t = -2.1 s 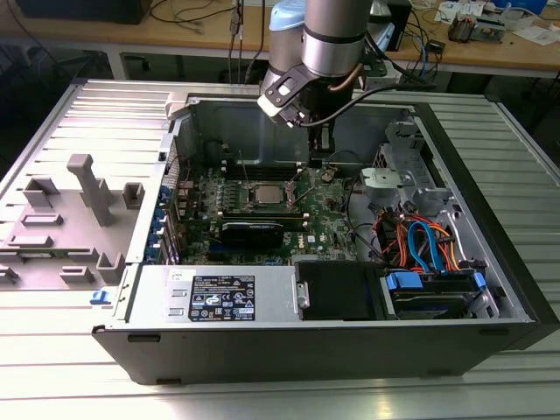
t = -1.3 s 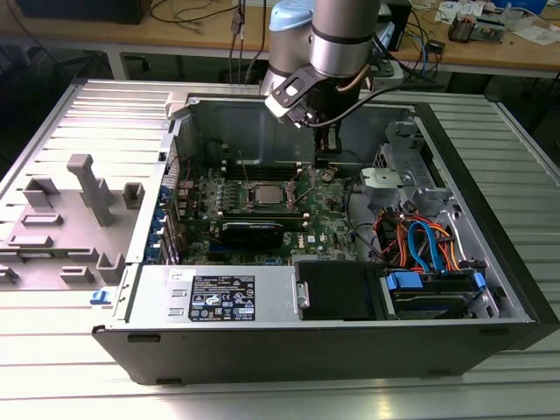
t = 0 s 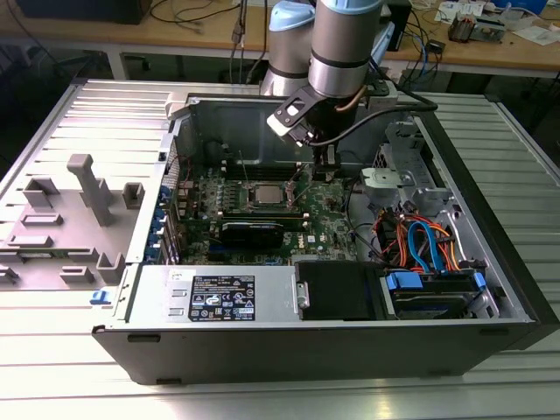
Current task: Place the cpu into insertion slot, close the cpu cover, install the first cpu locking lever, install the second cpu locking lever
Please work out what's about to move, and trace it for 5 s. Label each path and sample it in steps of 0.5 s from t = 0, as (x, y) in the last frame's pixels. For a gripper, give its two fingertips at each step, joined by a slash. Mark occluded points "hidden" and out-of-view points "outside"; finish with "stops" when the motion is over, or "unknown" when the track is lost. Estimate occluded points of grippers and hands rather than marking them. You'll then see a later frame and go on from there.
gripper: (318, 179)/(318, 178) (318, 179)/(318, 178) (318, 179)/(318, 178) (318, 178)/(318, 178) (316, 177)/(316, 176) (311, 177)/(311, 176) (309, 177)/(309, 177) (308, 177)/(308, 177) (308, 177)/(308, 177) (306, 177)/(306, 177) (302, 177)/(302, 177)

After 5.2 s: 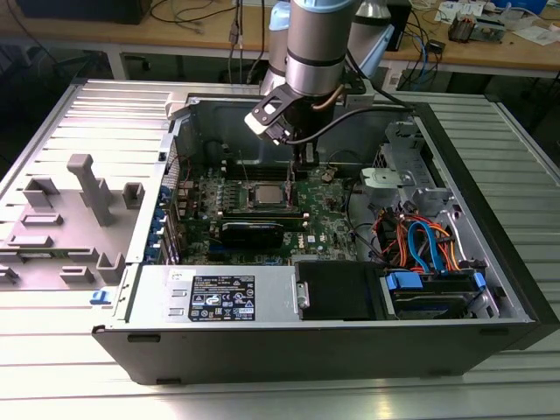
metal CPU socket cover: (290, 181) (277, 189) (270, 194) stops
gripper: (300, 177)/(299, 177) (296, 177)/(296, 177) (296, 177)/(296, 177) (295, 177)/(295, 177) (293, 177)/(293, 177) (293, 177)/(293, 177) (287, 177)/(287, 177) (274, 178)/(274, 178) stops

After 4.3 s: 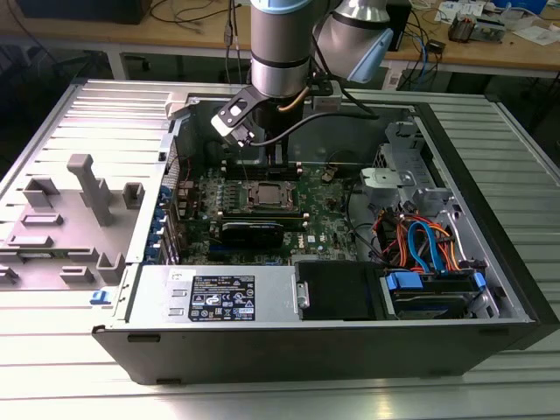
gripper: (274, 179)/(274, 179) (274, 179)/(274, 179) (270, 179)/(270, 179) (264, 183)/(264, 183) (260, 187)/(260, 187) (258, 191)/(258, 190) (257, 193)/(257, 193) (257, 194)/(257, 194) (257, 190)/(257, 190) (268, 191)/(268, 191) (268, 191)/(268, 191)

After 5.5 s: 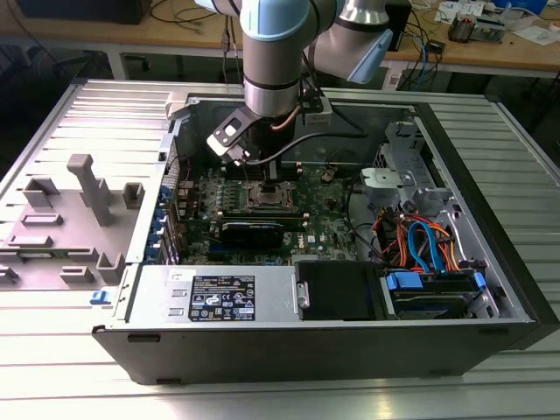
gripper: (269, 191)/(269, 191) (269, 191)/(269, 191) (269, 189)/(269, 188) (269, 187)/(269, 187) (269, 187)/(269, 187) (269, 187)/(269, 187) (269, 187)/(269, 187) (269, 180)/(269, 180) stops

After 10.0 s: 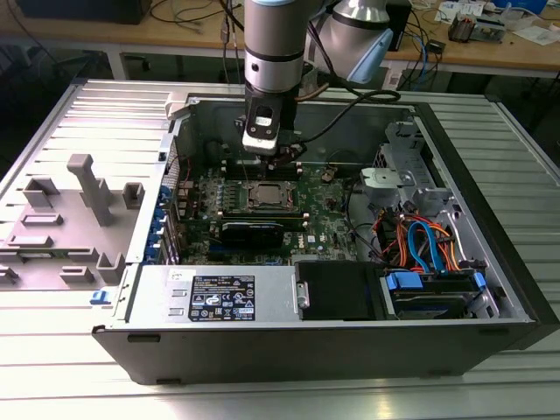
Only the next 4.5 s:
gripper: (267, 175)/(267, 175) (267, 175)/(267, 175) (267, 173)/(267, 173) (266, 173)/(266, 173) (262, 173)/(262, 173) (256, 173)/(256, 172) (247, 172)/(247, 172) (246, 172)/(246, 172) (249, 173)/(248, 173) (255, 173)/(255, 173)

